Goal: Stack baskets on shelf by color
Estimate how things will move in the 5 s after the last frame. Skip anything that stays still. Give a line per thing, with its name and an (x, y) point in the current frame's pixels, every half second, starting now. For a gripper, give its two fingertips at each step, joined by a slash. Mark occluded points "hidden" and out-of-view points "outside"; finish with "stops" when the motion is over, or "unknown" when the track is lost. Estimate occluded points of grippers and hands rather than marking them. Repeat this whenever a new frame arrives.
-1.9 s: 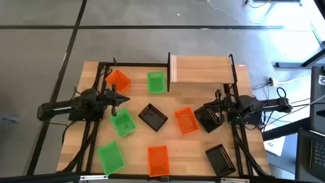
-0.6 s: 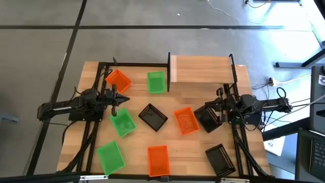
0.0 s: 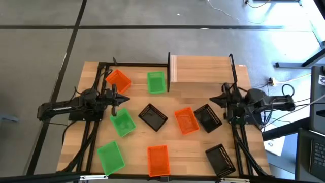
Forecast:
robot's left gripper: (130, 99)/(130, 99) (130, 99)/(130, 99) (129, 99)/(129, 99) (126, 100)/(126, 100) (126, 105)/(126, 105) (126, 108)/(126, 108) stops
robot's right gripper: (209, 99)/(209, 99) (203, 101)/(203, 101) (205, 114)/(205, 114) (210, 111)/(210, 111) (212, 109)/(214, 107) (213, 106)/(215, 105) (212, 107)/(214, 106) (210, 108)/(212, 107) (207, 107)/(209, 105) (208, 109)/(210, 107) (207, 111)/(209, 109)

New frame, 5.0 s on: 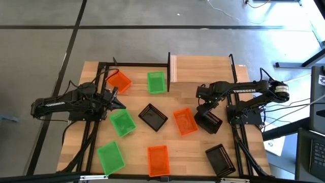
black plastic basket: (208, 121) (208, 121) (209, 118) (210, 115) (212, 104) (214, 88) (216, 72) stops
robot's right gripper: (207, 111)/(209, 109) (207, 110)/(209, 109) (208, 112)/(209, 110) (209, 106)/(209, 106) (210, 95)/(210, 95) (212, 75)/(212, 75) (223, 64)/(223, 64) (221, 62)/(221, 62) (220, 62)/(222, 62) (218, 57)/(221, 56) (203, 74)/(203, 74)

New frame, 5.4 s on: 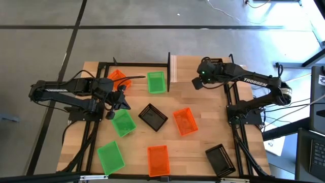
robot's left gripper: (131, 109)/(131, 109) (131, 109)/(131, 109) (131, 109)/(131, 109) (131, 109)/(131, 109) (131, 109)/(131, 109) (131, 109)/(131, 109) (134, 107)/(134, 107) (126, 112)/(126, 112) (125, 113)/(126, 114) (129, 124)/(130, 126) (130, 130)/(131, 132)
robot's right gripper: (202, 77)/(202, 77) (206, 73)/(206, 73) (202, 70)/(202, 70) (205, 68)/(205, 68) (209, 67)/(209, 67) (205, 72)/(205, 72) (197, 94)/(197, 94) (192, 128)/(192, 128) (192, 129)/(192, 129) (194, 134)/(194, 134) (194, 136)/(194, 136)

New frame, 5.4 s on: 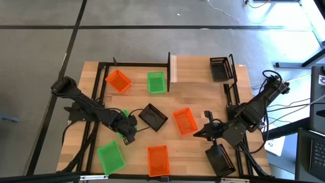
green plastic basket: (124, 124) (124, 124) (124, 125) (124, 123) (124, 121) (140, 109) (160, 84) (175, 71) (181, 72) (183, 66) (181, 65)
robot's left gripper: (130, 130)/(131, 132) (130, 132)/(131, 134) (131, 132)/(132, 135) (131, 133)/(132, 135) (130, 134)/(130, 134) (143, 124)/(143, 124) (162, 96)/(162, 96) (175, 86)/(175, 86) (181, 85)/(181, 85) (184, 79)/(184, 79) (182, 79)/(182, 79)
robot's right gripper: (194, 136)/(194, 136) (194, 136)/(194, 136) (194, 136)/(194, 136) (194, 136)/(194, 136) (194, 136)/(194, 136) (194, 133)/(194, 133) (194, 128)/(194, 128) (194, 122)/(194, 122) (195, 116)/(195, 116) stops

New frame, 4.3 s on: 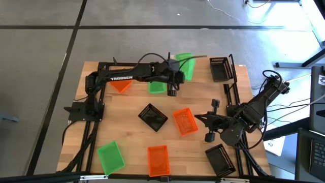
robot's left gripper: (184, 80)/(184, 80) (183, 78)/(183, 78) (183, 79)/(183, 79) (182, 78)/(182, 78) (182, 77)/(182, 79) (181, 73)/(181, 76) (178, 84)/(178, 86) (161, 90)/(161, 90) (154, 91)/(154, 91) stops
robot's right gripper: (195, 116)/(195, 116) (195, 116)/(195, 116) (196, 109)/(196, 109) (197, 107)/(197, 107) (197, 107)/(197, 107) (197, 107)/(197, 107) (195, 100)/(195, 100) (180, 85)/(180, 85) (176, 81)/(176, 81) (176, 80)/(176, 80) (178, 85)/(178, 85)

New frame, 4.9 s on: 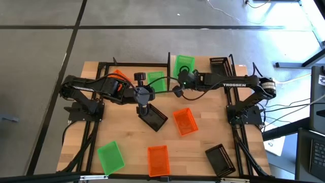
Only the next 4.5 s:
green plastic basket: (183, 68) (184, 68) (184, 68) (184, 68) (184, 68) (185, 68) (186, 68) (188, 68) (190, 69) (192, 69)
robot's right gripper: (180, 81)/(180, 81) (173, 77)/(173, 77) (173, 69)/(173, 69) (182, 72)/(182, 72) (187, 70)/(187, 70) (191, 71)/(191, 71) (195, 69)/(195, 69) (193, 73)/(193, 73) (197, 71)/(197, 71) (197, 71)/(197, 71)

